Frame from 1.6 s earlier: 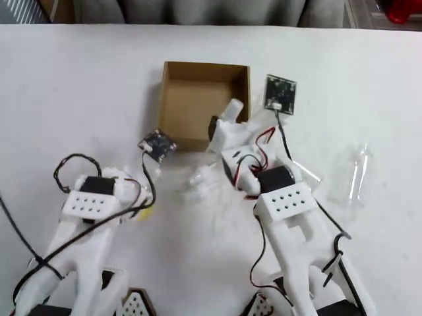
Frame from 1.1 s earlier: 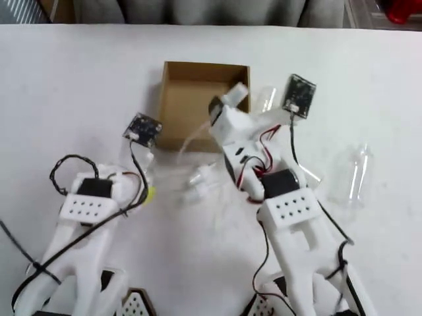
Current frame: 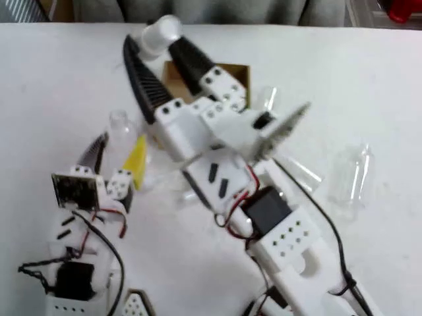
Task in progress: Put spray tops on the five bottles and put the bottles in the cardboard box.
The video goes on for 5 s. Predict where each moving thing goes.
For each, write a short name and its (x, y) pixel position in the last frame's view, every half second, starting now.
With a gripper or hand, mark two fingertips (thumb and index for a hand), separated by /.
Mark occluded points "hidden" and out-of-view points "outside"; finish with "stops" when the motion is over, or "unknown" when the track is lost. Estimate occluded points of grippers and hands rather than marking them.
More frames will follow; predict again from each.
white spray top: (156, 40) (149, 42) (143, 43) (123, 52) (122, 67) (117, 82) hidden (125, 109) (125, 109) (124, 111) hidden
right gripper: (128, 35)/(167, 34) (124, 40)/(159, 35) (120, 45)/(153, 36) (104, 55)/(131, 45) (107, 74)/(129, 63) (102, 91)/(123, 80) (102, 85)/(130, 70) (122, 61)/(133, 57) (122, 67)/(131, 65) (105, 80)/(115, 76) (102, 81)/(111, 77)

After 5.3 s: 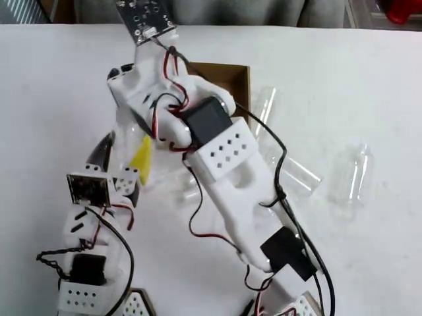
clear plastic bottle: (129, 147) (129, 147) (129, 148) (126, 147) (122, 145) (123, 143) (130, 138) (140, 131) (150, 124) (151, 131) (154, 135)
white spray top: (125, 111) (124, 111) (124, 112) (118, 111) (107, 110) (107, 108) (115, 101) (124, 93) (133, 85) (136, 93) (139, 98)
left gripper: (113, 131)/(148, 134) (114, 131)/(149, 134) (114, 131)/(149, 135) (110, 134)/(143, 136) (103, 137)/(136, 135) (103, 135)/(138, 133) (112, 129)/(145, 128) (123, 123)/(155, 121) (133, 117)/(164, 115) (133, 123)/(166, 123) (136, 126)/(169, 127)
right gripper: (113, 69)/(123, 66) (112, 74)/(126, 69) (123, 90)/(140, 79) (155, 127)/(170, 111) (176, 159)/(190, 149) (183, 176)/(194, 170) (176, 179)/(185, 173) (166, 178)/(172, 173) (156, 178)/(160, 172) (155, 179)/(161, 173) (151, 185)/(158, 178)

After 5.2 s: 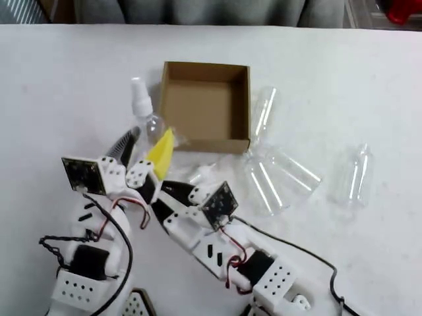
clear plastic bottle: (156, 135) (156, 130) (156, 126) (158, 114) (163, 92) (167, 69) (172, 65) (176, 71) stops
white spray top: (141, 99) (135, 101) (128, 104) (129, 95) (140, 68) (152, 42) (165, 36) (169, 41) (169, 41) (171, 41) (177, 41)
left gripper: (138, 126)/(171, 127) (134, 123)/(170, 122) (130, 119)/(168, 117) (131, 108)/(169, 105) (139, 84)/(174, 81) (148, 60)/(180, 56) (156, 56)/(185, 53) (160, 61)/(189, 60) (160, 61)/(189, 60) (160, 61)/(193, 62) (161, 62)/(208, 70)
right gripper: (149, 187)/(156, 180) (165, 178)/(171, 174) (180, 170)/(186, 167) (192, 164)/(197, 162) (197, 161)/(202, 160) (202, 158)/(207, 157) (204, 157)/(209, 156) (204, 155)/(208, 154) (199, 156)/(204, 155) stops
human hand: outside outside outside outside outside (113, 315)/(117, 308) (123, 315)/(128, 309) (134, 311)/(131, 298) (134, 313)/(131, 301) (129, 315)/(131, 308) (127, 315)/(131, 309)

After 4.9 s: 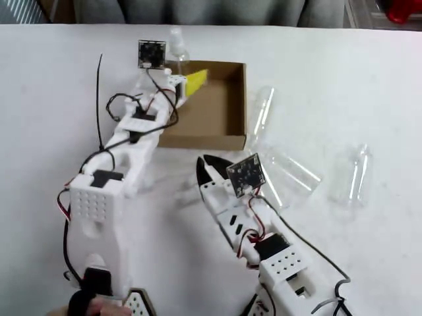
left gripper: (161, 62)/(208, 70) (160, 62)/(208, 68) (157, 66)/(206, 76) (149, 86)/(198, 97) (131, 118)/(185, 126) (98, 153)/(157, 158) (100, 180)/(156, 183) (103, 186)/(156, 187) (104, 187)/(156, 191) (104, 187)/(145, 189) (104, 187)/(143, 189)
right gripper: (199, 156)/(204, 155) (199, 156)/(204, 155) (199, 156)/(204, 155) (199, 156)/(204, 155) (200, 156)/(204, 155) (203, 155)/(207, 154) (236, 140)/(243, 139) (271, 161)/(285, 156) (265, 175)/(290, 166) (249, 177)/(284, 171) (245, 177)/(279, 172)

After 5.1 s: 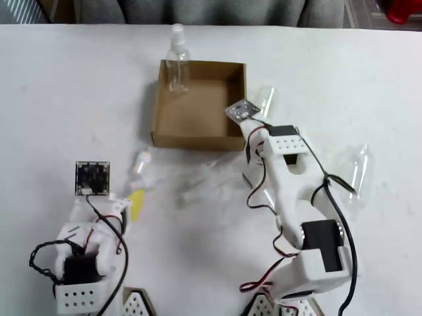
clear plastic bottle: (264, 184) hidden (181, 215) (173, 221) stops
left gripper: (104, 187)/(143, 190) (101, 187)/(140, 188) (88, 187)/(128, 184) (88, 187)/(129, 184) (88, 187)/(129, 184) (89, 187)/(129, 184) (89, 187)/(129, 184) (89, 187)/(129, 184) (91, 187)/(128, 184) stops
right gripper: (245, 176)/(278, 172) (226, 182)/(256, 173) (162, 215)/(191, 199) (155, 220)/(186, 204) (172, 213)/(200, 198) (190, 206)/(215, 193) (205, 203)/(224, 189) (205, 212)/(211, 195) (200, 214)/(199, 194) (198, 211)/(196, 188) (199, 208)/(196, 186)

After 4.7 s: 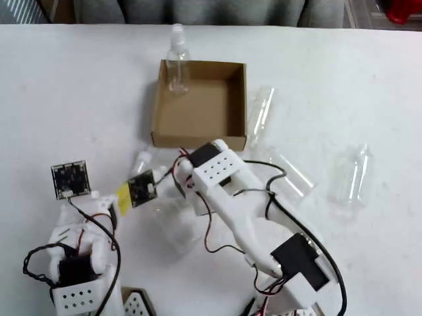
clear plastic bottle: (173, 223) (173, 224) (172, 224) (169, 224) (170, 225) (170, 225) (170, 225) (170, 225) (169, 225) (163, 226) (158, 228)
left gripper: (91, 186)/(128, 183) (93, 186)/(130, 183) (96, 186)/(132, 183) (96, 186)/(133, 183) (96, 186)/(133, 183) (94, 187)/(132, 185) (103, 190)/(149, 195) (134, 206)/(177, 216) (149, 209)/(190, 219) (156, 208)/(190, 218) (151, 207)/(188, 215)
right gripper: (199, 210)/(196, 186) (198, 207)/(196, 186) (198, 204)/(196, 186) (236, 187)/(242, 175) (306, 205)/(317, 202) (305, 221)/(317, 219) (296, 227)/(309, 224) stops

